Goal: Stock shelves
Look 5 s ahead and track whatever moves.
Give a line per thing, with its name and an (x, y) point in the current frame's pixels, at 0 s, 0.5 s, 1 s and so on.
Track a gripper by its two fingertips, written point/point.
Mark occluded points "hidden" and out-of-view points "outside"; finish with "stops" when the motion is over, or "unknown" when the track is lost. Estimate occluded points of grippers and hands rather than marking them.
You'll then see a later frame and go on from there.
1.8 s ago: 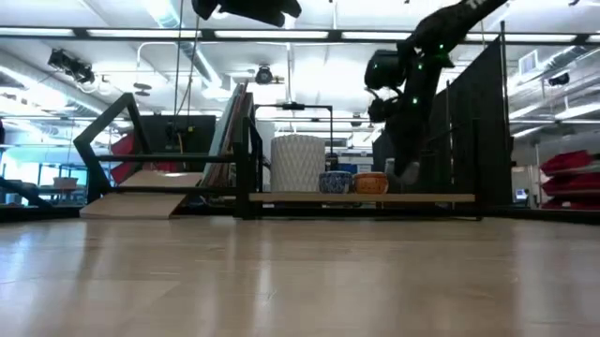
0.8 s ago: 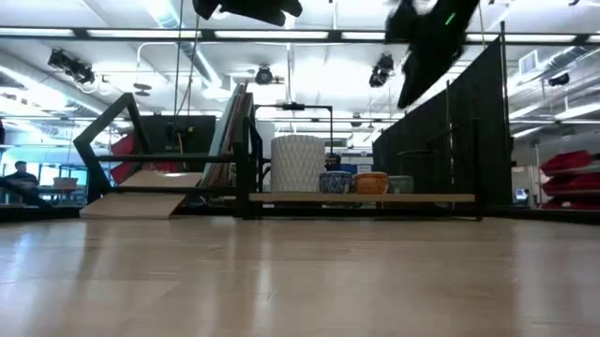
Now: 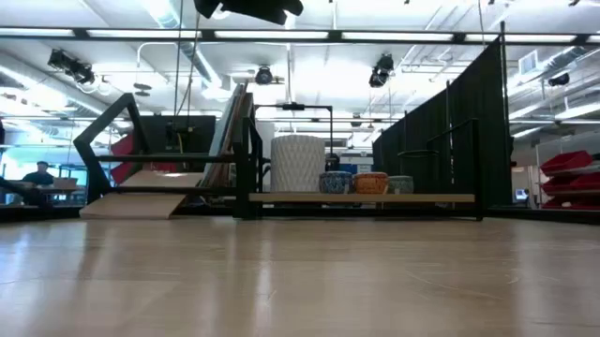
small pink pot: hidden hidden hidden hidden (408, 147) (408, 161) (408, 175) (408, 183) stops
left gripper: (285, 24)/(302, 14) (286, 23)/(303, 12) (287, 22)/(304, 10) (288, 19)/(305, 8) (290, 16)/(306, 6) (290, 14)/(302, 6) stops
right gripper: outside outside outside outside (409, 147)/(415, 143) (425, 108)/(432, 107) (441, 68)/(449, 70) (451, 44)/(459, 48) outside outside outside

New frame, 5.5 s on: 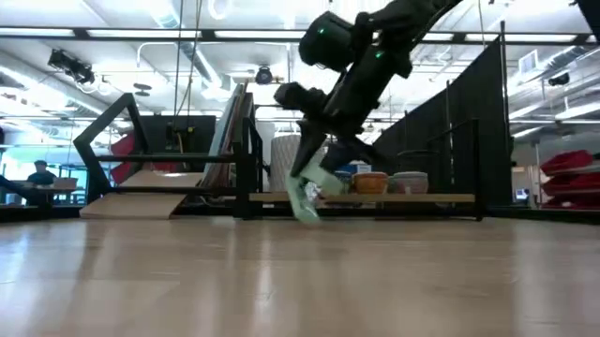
mint green stapler: (310, 191) (295, 201) (292, 203) (273, 204) (268, 204) stops
blue tape dispenser: hidden hidden hidden hidden hidden hidden hidden hidden (347, 193) (304, 197) (296, 201)
right gripper: (292, 176)/(319, 171) (275, 163)/(298, 176) (287, 198)/(297, 203) (266, 198)/(273, 200) outside outside outside outside (317, 174)/(364, 174) (294, 171)/(327, 187) (304, 171)/(331, 189)

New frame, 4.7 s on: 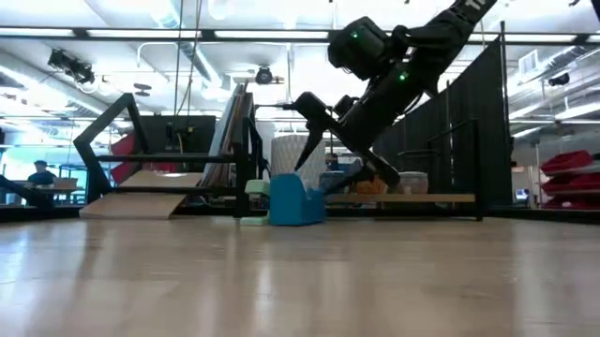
mint green stapler: (268, 204) (268, 204) (268, 204) (259, 203) stops
blue tape dispenser: (296, 201) (295, 201) (295, 201) (287, 201) stops
red stapler: hidden hidden hidden hidden hidden hidden hidden hidden (527, 195) (424, 193) (386, 200)
right gripper: (294, 170)/(322, 195) (310, 171)/(337, 184) (324, 220)/(331, 223) (316, 201)/(322, 203) outside outside outside outside (492, 178)/(531, 186) (373, 164)/(412, 175) (341, 147)/(364, 167)

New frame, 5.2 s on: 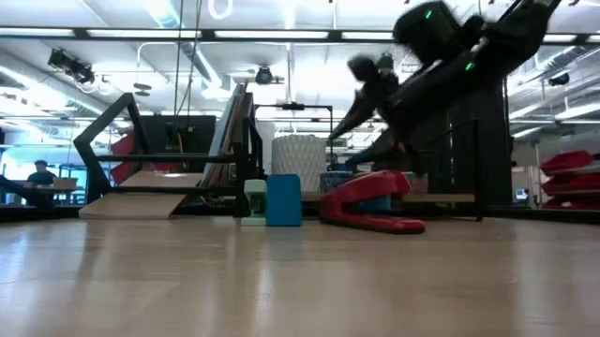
mint green stapler: (256, 203) (256, 203) (256, 203) (256, 203) (256, 203) (256, 203) (249, 203) (238, 203) stops
blue tape dispenser: (283, 200) (283, 200) (283, 200) (284, 200) (284, 200) (284, 200) (277, 200) (266, 200) stops
red stapler: (370, 203) (366, 203) (363, 203) (355, 203) (350, 202) (346, 202) (325, 202) (300, 202) stops
left gripper: outside outside outside outside outside outside outside outside outside (217, 50)/(233, 48) (186, 101)/(205, 101)
right gripper: (328, 139)/(345, 164) (363, 181)/(378, 195) (398, 222)/(411, 227) (401, 224)/(413, 231) (394, 219)/(406, 229) (379, 218)/(389, 224) (345, 215)/(354, 220) (324, 196)/(332, 200) (339, 149)/(346, 153) (352, 123)/(359, 129) (352, 124)/(360, 130)

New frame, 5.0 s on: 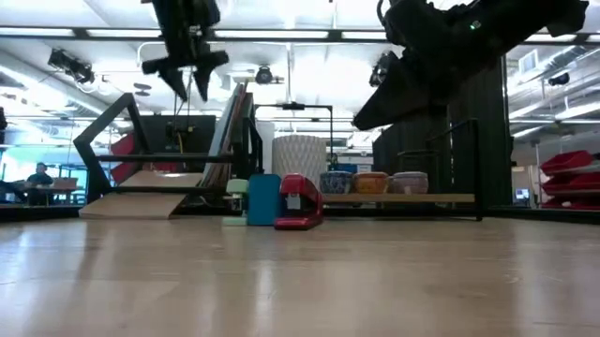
light blue notebook: (220, 136) (218, 137) (209, 143) (202, 150) (201, 150) (197, 152) (175, 154) (151, 153) (142, 153) (142, 153) hidden
pink and gray patterned notebook: (227, 137) (224, 137) (219, 141) (215, 144) (214, 144) (213, 143) (207, 139) (204, 126) (220, 75) (242, 0) (84, 136)
Acadia illustrated notebook: (234, 136) (232, 136) (229, 136) (228, 137) (228, 137) (228, 137) (227, 137) (225, 137) stops
left gripper: (186, 101)/(205, 101) (226, 95)/(241, 84) (227, 84)/(241, 76) (211, 82)/(225, 77) (201, 100)/(216, 100) (206, 116)/(222, 114) (196, 117)/(206, 116) (194, 102)/(200, 100) (195, 77)/(202, 74) outside (23, 51)/(37, 47)

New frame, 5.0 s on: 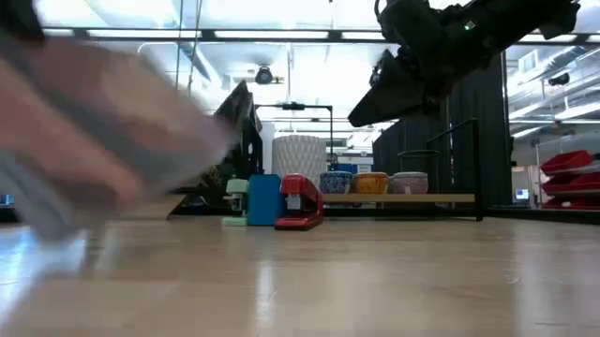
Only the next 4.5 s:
light blue notebook: hidden (142, 153) (142, 153) (142, 153) (142, 153) (142, 153) (142, 153) (149, 153) (156, 153) (156, 153)
pink and gray patterned notebook: (84, 136) (67, 210) (70, 240) stops
Acadia illustrated notebook: (221, 139) (221, 139) (221, 139) (221, 139) (221, 139) (220, 139) (218, 136) (226, 102) (243, 34) (209, 11)
left gripper: (23, 51)/(37, 47) (0, 154)/(2, 150) outside (152, 18)/(157, 15) (194, 72)/(198, 68) (209, 115)/(215, 112) (215, 121)/(222, 117) (224, 83)/(232, 79) outside outside
right gripper: (348, 118)/(355, 127) (349, 110)/(356, 120) (348, 111)/(355, 120) (347, 111)/(355, 120) (348, 109)/(355, 119) (347, 108)/(354, 117) (346, 102)/(353, 112) (344, 93)/(351, 105) (348, 84)/(354, 96) (366, 43)/(371, 58)

